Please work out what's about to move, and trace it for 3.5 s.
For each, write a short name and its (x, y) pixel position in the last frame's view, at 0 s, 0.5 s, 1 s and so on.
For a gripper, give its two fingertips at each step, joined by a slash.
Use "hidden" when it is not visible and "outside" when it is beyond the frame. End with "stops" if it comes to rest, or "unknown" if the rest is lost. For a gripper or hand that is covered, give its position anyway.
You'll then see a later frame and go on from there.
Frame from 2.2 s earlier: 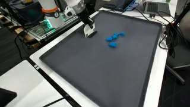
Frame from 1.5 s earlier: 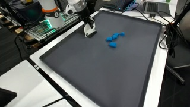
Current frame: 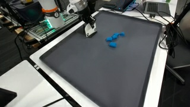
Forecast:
gripper: (93, 27)/(93, 28) (93, 28)/(93, 28) (93, 28)/(93, 28) (91, 28)/(95, 29) (88, 26)/(97, 27) (85, 22)/(95, 24) (86, 10)/(99, 10) (93, 3)/outside

